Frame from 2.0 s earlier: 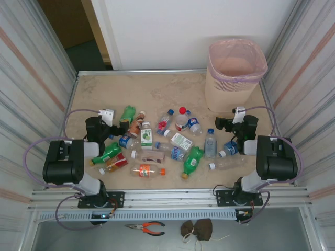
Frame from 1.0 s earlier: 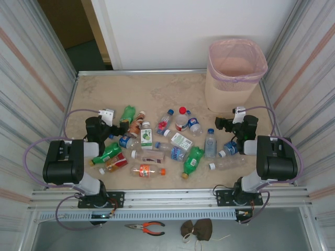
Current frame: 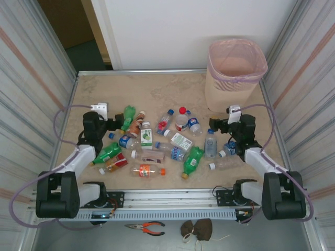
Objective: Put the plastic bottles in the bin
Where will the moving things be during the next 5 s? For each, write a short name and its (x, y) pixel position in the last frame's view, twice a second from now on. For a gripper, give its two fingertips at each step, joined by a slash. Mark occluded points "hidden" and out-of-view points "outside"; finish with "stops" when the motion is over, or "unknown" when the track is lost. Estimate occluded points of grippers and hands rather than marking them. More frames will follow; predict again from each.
clear bottle with red cap: (182, 120) (182, 120) (182, 120) (182, 120) (192, 95) (206, 73) (234, 59) (230, 63) (227, 66) hidden hidden
beige bin with pink liner: (234, 75) (234, 75) (234, 75) (234, 75) (234, 75) (234, 75) (234, 75) (234, 75) (234, 76) (231, 81) (230, 83)
robot's left gripper: (103, 113)/(120, 114) (105, 109)/(122, 108) (107, 107)/(124, 109) (108, 109)/(124, 112) (108, 109)/(124, 112) (108, 109)/(124, 112) (108, 110)/(124, 113) (108, 110)/(124, 113) (109, 111)/(125, 113) (112, 111)/(128, 114) (112, 112)/(128, 115)
robot's right gripper: (212, 117)/(228, 113) (184, 117)/(197, 108) (176, 112)/(183, 106) (176, 109)/(180, 106) (178, 96)/(183, 92) (210, 54)/(217, 52) (240, 38)/(247, 39) (233, 45)/(239, 45) (219, 66)/(224, 66) (212, 80)/(217, 80) (207, 81)/(215, 82)

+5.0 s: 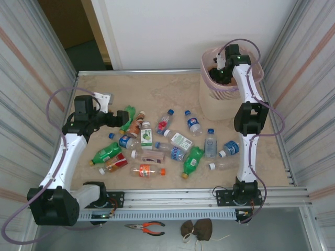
green bottle with yellow cap: (127, 118) (127, 118) (127, 118) (127, 118) (126, 110) (125, 102) (126, 90) (142, 85) (158, 90) (162, 92) (162, 92)
robot's left gripper: (112, 112)/(128, 115) (114, 113)/(128, 116) (115, 118)/(129, 119) (117, 119)/(130, 119) (120, 121)/(130, 121) (120, 116)/(130, 116) (124, 91)/(133, 92) (144, 84)/(149, 91) (160, 91)/(164, 101) (164, 92)/(168, 103) (164, 91)/(168, 103)
robot's right gripper: (207, 81)/(215, 82) (214, 71)/(224, 73) (223, 56)/(235, 59) (227, 67)/(240, 70) (225, 76)/(239, 79) (220, 78)/(233, 81) (197, 81)/(209, 81) (176, 86)/(185, 79) (161, 91)/(169, 80) (155, 90)/(163, 81) (156, 88)/(163, 81)

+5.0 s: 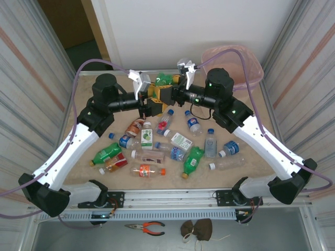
green bottle with yellow cap: (162, 92) (173, 83) (215, 55) (226, 62) hidden hidden hidden hidden hidden hidden hidden
robot's left gripper: (164, 91)/(168, 102) (157, 90)/(164, 104) (152, 97)/(161, 110) (150, 100)/(159, 112) (149, 101)/(158, 113) (148, 104)/(157, 115) (144, 110)/(154, 118) (141, 115)/(151, 121) (132, 119)/(143, 124) (129, 124)/(140, 129) (127, 128)/(138, 132)
robot's right gripper: (156, 88)/(163, 81) (167, 77)/(175, 71) (209, 48)/(219, 46) (220, 54)/(230, 53) (219, 81)/(228, 80) (223, 92)/(232, 91) (224, 92)/(235, 91) (227, 81)/(239, 80) (231, 67)/(245, 67) (234, 70)/(248, 70) (231, 75)/(246, 75)

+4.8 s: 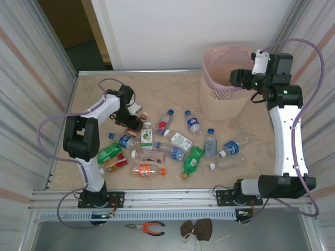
brown coffee bottle: (136, 125) (135, 125) (134, 124) (138, 109) (144, 91) (161, 96) (165, 99) (165, 99) (168, 95) (202, 74) (230, 56)
robot's left gripper: (127, 126)/(138, 130) (126, 129)/(137, 132) (129, 128)/(138, 130) (131, 122)/(139, 124) (143, 96)/(149, 100) (163, 101)/(164, 107) (169, 104)/(167, 112) (169, 103)/(167, 112) (167, 99)/(167, 112) (148, 95)/(154, 106) (141, 98)/(148, 108)
robot's right gripper: (233, 75)/(248, 75) (226, 77)/(241, 76) (225, 79)/(239, 78) (211, 83)/(225, 81) (191, 83)/(201, 80) (177, 78)/(184, 71) (170, 81)/(175, 73) (170, 80)/(173, 75) (174, 76)/(177, 72) (208, 57)/(214, 55) (239, 33)/(246, 33)

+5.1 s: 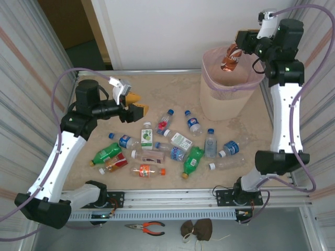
brown coffee bottle: (234, 54) (231, 69) hidden hidden hidden hidden hidden hidden hidden hidden hidden
clear Pepsi bottle with blue cap: (126, 142) (126, 142) (126, 142) (126, 142) (126, 142) (126, 141) (126, 141) (126, 141) (124, 134) (119, 114) (132, 100)
robot's left gripper: (141, 99)/(148, 108) (137, 98)/(145, 106) (136, 101)/(144, 107) (133, 104)/(142, 108) (124, 113)/(135, 112) (105, 130)/(112, 121) (107, 139)/(112, 130) (112, 139)/(115, 132) (112, 133)/(113, 129) (104, 105)/(106, 101) (119, 83)/(121, 82)
robot's right gripper: (240, 33)/(247, 32) (230, 59)/(236, 59) (218, 81)/(223, 80) (216, 89)/(225, 88) (218, 79)/(230, 77) (222, 63)/(235, 60) (223, 67)/(238, 63) (224, 74)/(239, 71) (226, 73)/(241, 70) (219, 72)/(233, 69) (192, 80)/(201, 73)

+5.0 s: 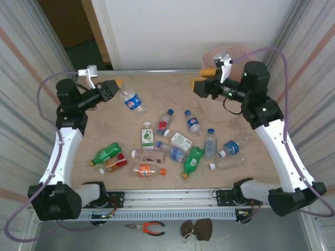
clear Pepsi bottle with blue cap: (132, 100) (155, 110) (160, 114) (163, 118) (163, 117) (178, 91) (208, 61) (226, 61) (226, 79) hidden hidden
robot's left gripper: (120, 83)/(122, 82) (150, 90)/(150, 96) (157, 103)/(154, 111) (158, 104)/(156, 111) (158, 97)/(154, 115) (148, 90)/(152, 112) (147, 91)/(153, 108) (146, 92)/(152, 107) (145, 93)/(152, 108) (145, 94)/(152, 108) (144, 97)/(152, 109)
robot's right gripper: (192, 80)/(200, 73) (171, 105)/(173, 88) (166, 128)/(161, 107) (162, 131)/(157, 116) (162, 130)/(158, 118) (170, 106)/(171, 96) (206, 58)/(214, 55) (224, 61)/(233, 60) (222, 88)/(229, 86) (219, 100)/(228, 97) (218, 98)/(230, 95)

